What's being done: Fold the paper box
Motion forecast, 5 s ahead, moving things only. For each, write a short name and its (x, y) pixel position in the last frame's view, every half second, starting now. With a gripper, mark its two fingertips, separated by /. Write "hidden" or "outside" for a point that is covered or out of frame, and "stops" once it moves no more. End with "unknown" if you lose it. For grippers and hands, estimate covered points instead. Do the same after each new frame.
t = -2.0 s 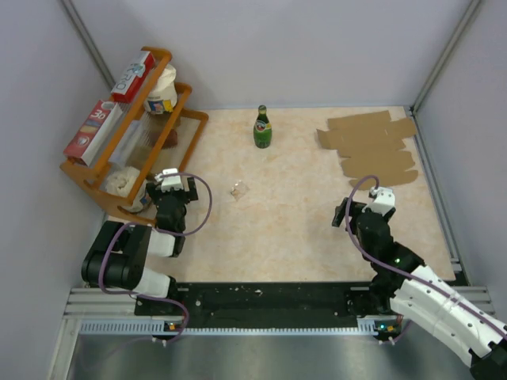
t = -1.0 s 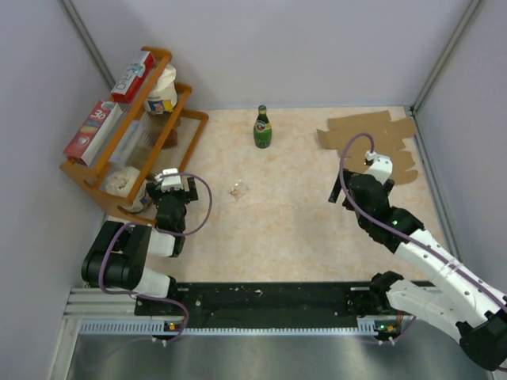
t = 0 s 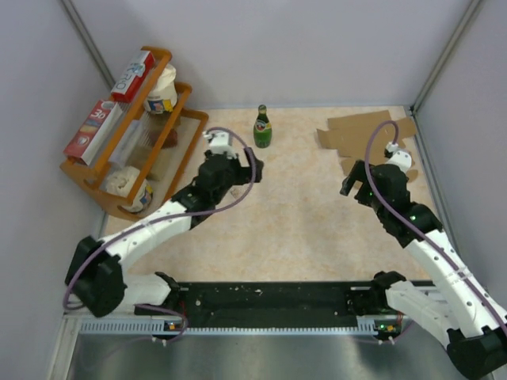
brown cardboard box blank: (370, 148) (370, 148) (370, 148) (370, 148) (370, 148) (370, 148) (370, 148) (371, 151) (366, 164) (340, 199) (312, 225)
robot's left gripper: (235, 164)/(261, 163) (309, 155)/(332, 154) (318, 148)/(331, 143) (313, 139)/(326, 132) (313, 141)/(325, 133) (319, 140)/(328, 134) (321, 138)/(325, 135) (322, 139)/(322, 139) (319, 147)/(319, 147) (302, 166)/(302, 166) (281, 179)/(281, 179)
robot's right gripper: (346, 182)/(374, 191) (364, 174)/(391, 186) (365, 178)/(392, 189) (362, 182)/(388, 191) (360, 184)/(386, 192) (359, 185)/(385, 192) (357, 185)/(384, 192) (357, 186)/(383, 192) (357, 186)/(384, 192) (359, 190)/(387, 195) (352, 197)/(377, 200)

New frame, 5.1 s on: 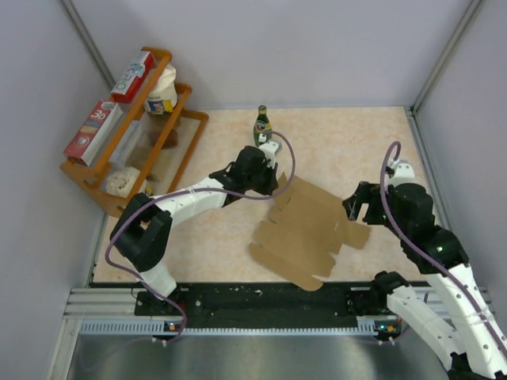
brown cardboard box blank: (304, 230) (286, 240) (283, 238) (281, 233) (280, 229) (280, 228) (280, 227) (280, 225) (291, 221) (299, 223) (302, 217)
robot's left gripper: (277, 185)/(277, 185) (263, 193)/(263, 193) (265, 188)/(265, 188) (262, 182)/(262, 182) (261, 181)/(261, 181) (258, 178)/(258, 178) (257, 177)/(257, 177) (257, 177)/(257, 177) (249, 172)/(256, 175) (254, 172)/(260, 177) (257, 175)/(262, 180)
robot's right gripper: (345, 201)/(369, 202) (319, 205)/(340, 201) (305, 203)/(323, 193) (303, 195)/(318, 186) (302, 199)/(314, 191) (302, 203)/(312, 199) (304, 201)/(309, 198) (306, 198)/(306, 198) (311, 191)/(311, 191) (321, 197)/(321, 197) (331, 188)/(331, 188)

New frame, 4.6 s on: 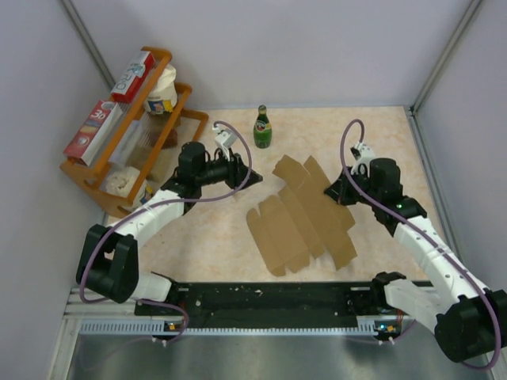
brown cardboard box blank: (302, 217) (302, 218) (301, 223) (300, 229) (290, 234) (283, 237) (283, 237) (285, 235) stops
robot's left gripper: (256, 173)/(262, 177) (257, 177)/(262, 181) (254, 184)/(259, 189) (257, 186)/(261, 189) (260, 186)/(262, 187) (266, 168)/(267, 169) (273, 169)/(274, 169) (274, 179)/(274, 179) (280, 182)/(280, 182) (283, 186)/(283, 186) (283, 191)/(284, 191)
robot's right gripper: (325, 191)/(325, 191) (328, 190)/(328, 190) (326, 197)/(326, 197) (328, 205)/(328, 205) (307, 209)/(307, 209) (298, 209)/(298, 209) (298, 209)/(298, 209) (301, 204)/(301, 204) (302, 203)/(302, 203) (302, 201)/(302, 201) (302, 198)/(302, 198)

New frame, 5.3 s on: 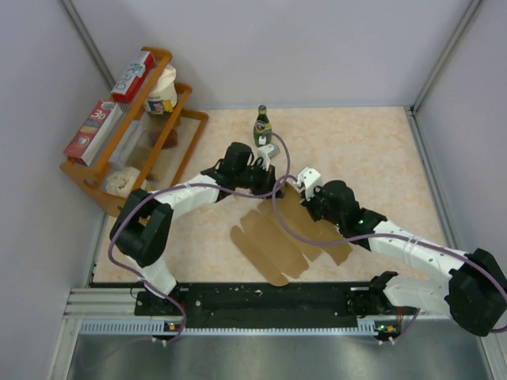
robot's left gripper: (283, 195)/(283, 195) (282, 197)/(282, 197) (270, 204)/(271, 204) (259, 199)/(260, 200) (254, 195)/(254, 195) (257, 201)/(257, 201) (262, 205)/(262, 205) (264, 210)/(264, 210) (265, 212)/(265, 212) (271, 215)/(271, 215) (274, 218)/(274, 218)

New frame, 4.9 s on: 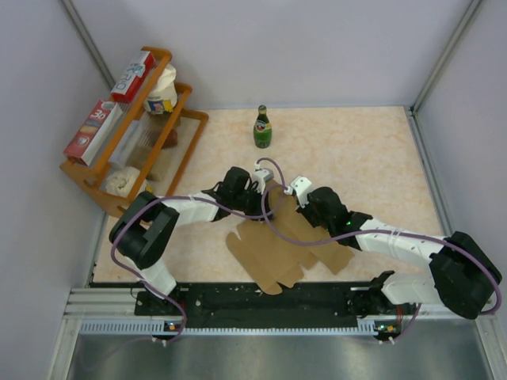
brown cardboard box blank: (285, 237) (287, 239) (291, 238) (292, 238) (295, 237) (295, 237) (295, 237) (296, 239) (298, 242) (299, 246) (301, 247)
robot's left gripper: (274, 218)/(274, 218) (274, 218)/(274, 218) (264, 201)/(264, 201) (249, 181)/(249, 181) (242, 174)/(251, 175) (248, 178)/(257, 180) (256, 187)/(262, 190) (258, 200)/(264, 202) (261, 203)/(266, 208) (264, 208)/(268, 214) (265, 206)/(269, 213)

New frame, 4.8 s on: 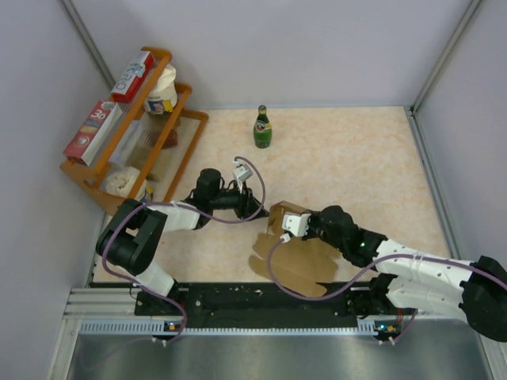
robot's left gripper: (264, 207)/(269, 213) (267, 210)/(271, 217) (269, 210)/(274, 219) (269, 205)/(276, 216) (265, 212)/(273, 223) (266, 212)/(273, 223) (267, 214)/(274, 225) (270, 214)/(278, 226) (271, 213)/(281, 225) (272, 213)/(281, 222) (271, 211)/(278, 217)

